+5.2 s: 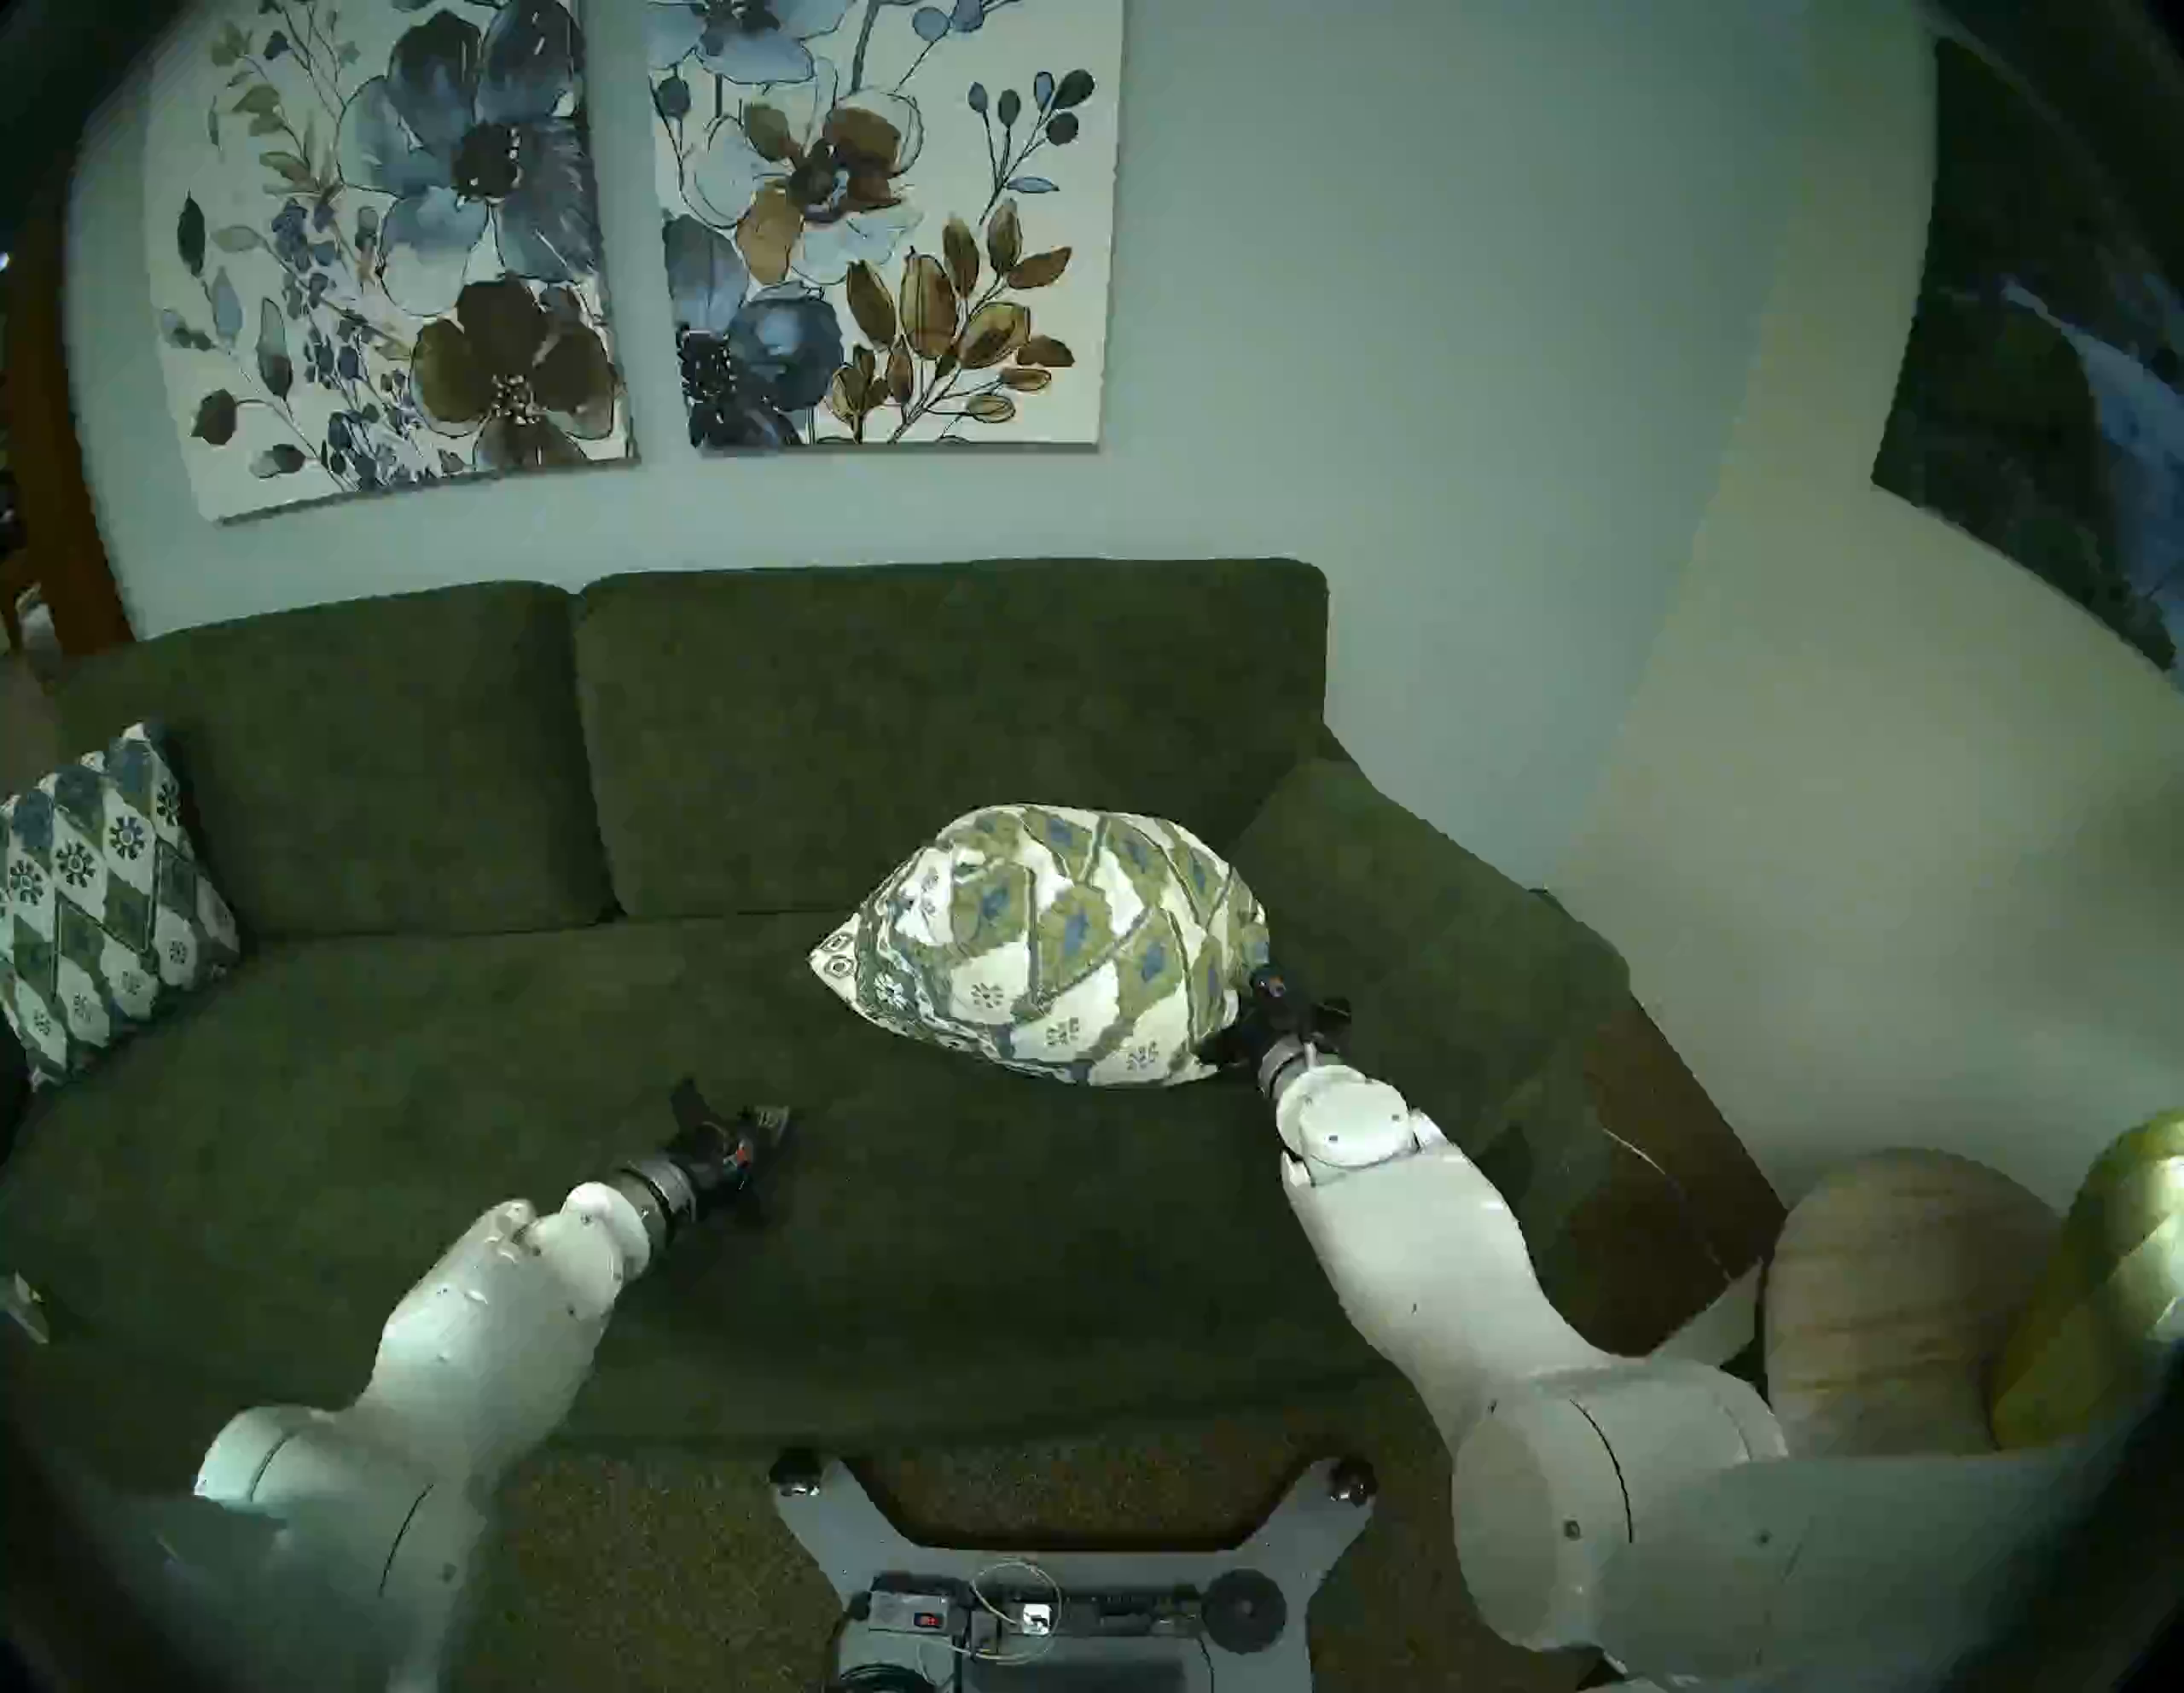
green and white patterned cushion: (1051, 946) (1068, 1007) (1044, 1054) (1020, 1101) (1005, 1137) (993, 1138) (978, 1142) (977, 1139) (996, 1137) stops
robot's left gripper: (763, 1112)/(765, 1115) (713, 1135)/(715, 1138) (634, 1093)/(636, 1096) (599, 1074)/(601, 1076) (645, 1020)/(648, 1023) (779, 1068)/(783, 1071) (907, 1133)/(909, 1137) (892, 1132)/(894, 1136) (952, 1060)/(954, 1063) (1002, 1049)/(1004, 1052) (982, 959)/(984, 963)
robot's right gripper: (1250, 995)/(1248, 995) (1270, 1080)/(1268, 1081) (1241, 1119)/(1239, 1120) (1222, 1162)/(1219, 1163) (1198, 1222)/(1196, 1223) (1187, 1236)/(1185, 1237) (1176, 1254)/(1174, 1255) (1213, 1266)/(1211, 1267) (1307, 1250)/(1226, 1292) (1394, 1125)/(1282, 1169) (1340, 1031)/(1225, 1077)

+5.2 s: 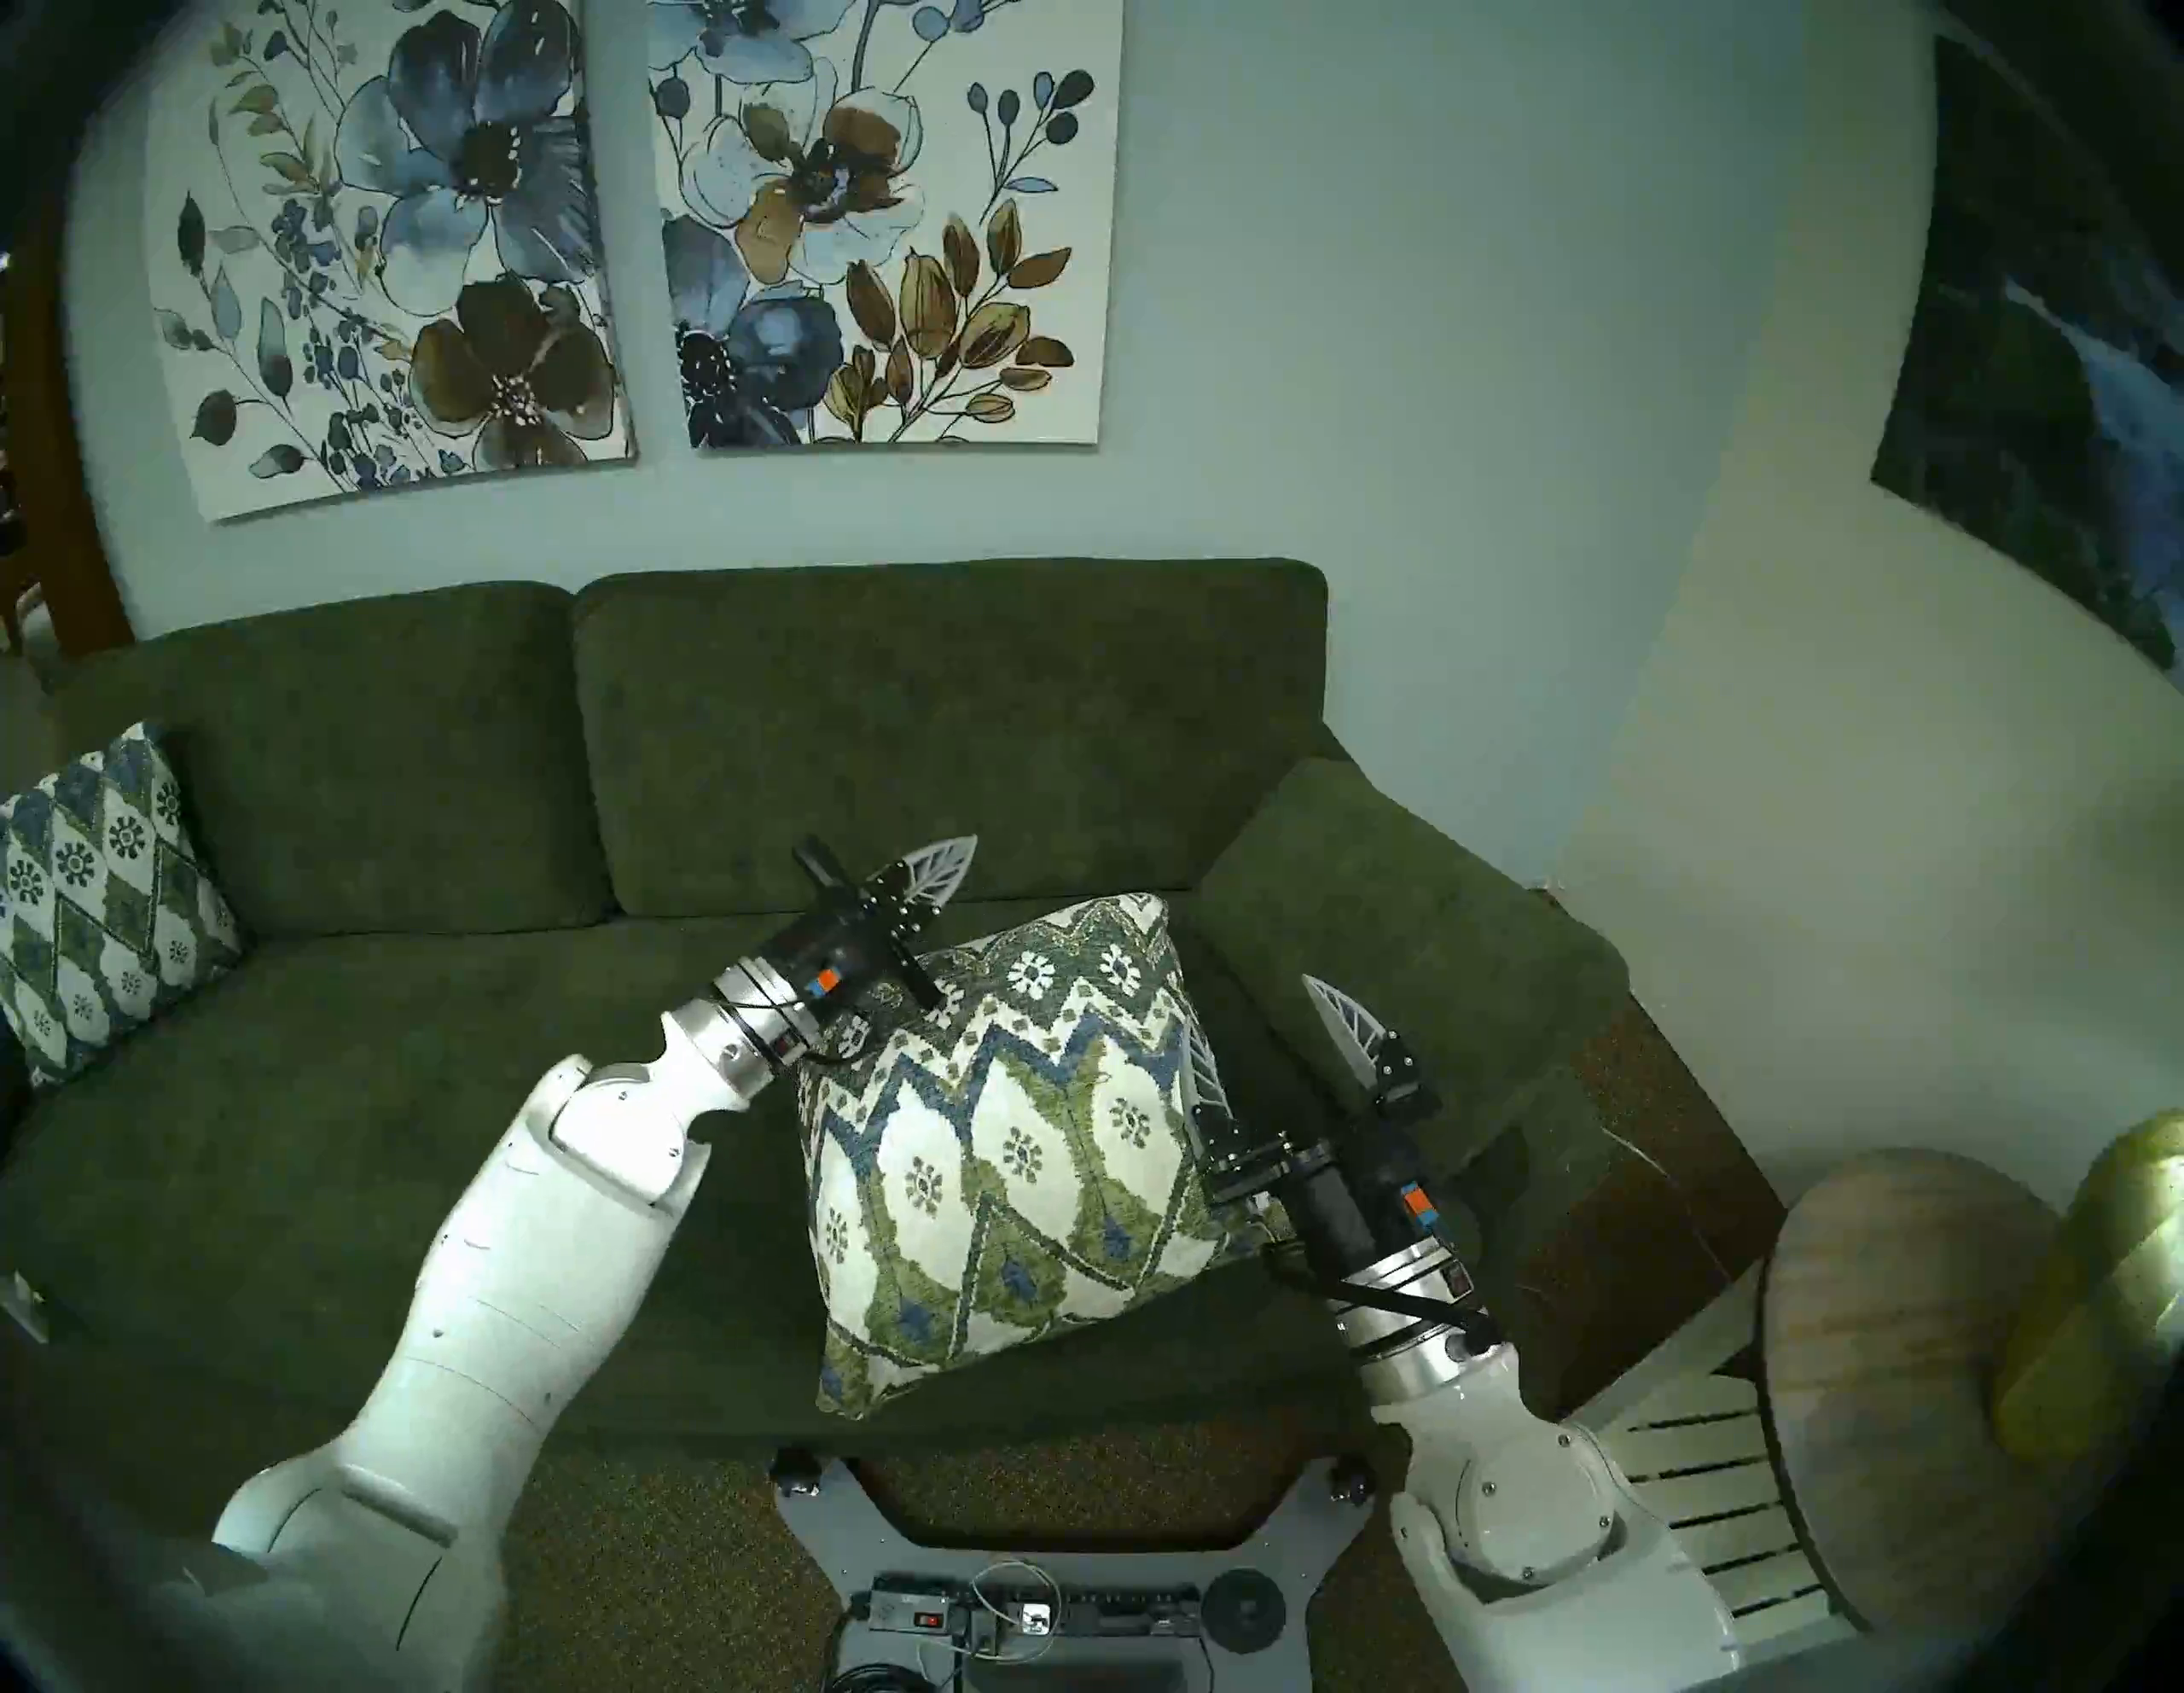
robot's left gripper: (937, 881)/(940, 885) (751, 857)/(754, 860) (642, 878)/(740, 955) (656, 904)/(761, 982) (756, 939)/(845, 1004) (788, 992)/(869, 1047) (816, 1079)/(890, 1125) (852, 1102)/(923, 1143) (855, 1083)/(925, 1126) (783, 958)/(859, 1013) (736, 864)/(822, 932)
robot's right gripper: (1330, 1037)/(1219, 1081) (1316, 1035)/(1209, 1076) (1278, 1018)/(1171, 1060) (1244, 1026)/(1139, 1067) (1181, 1018)/(1083, 1057) (1144, 1020)/(1053, 1057) (1126, 1073)/(1044, 1108) (1132, 1090)/(1052, 1125) (1137, 1077)/(1057, 1109) (1157, 948)/(1069, 972) (1183, 814)/(1084, 832)

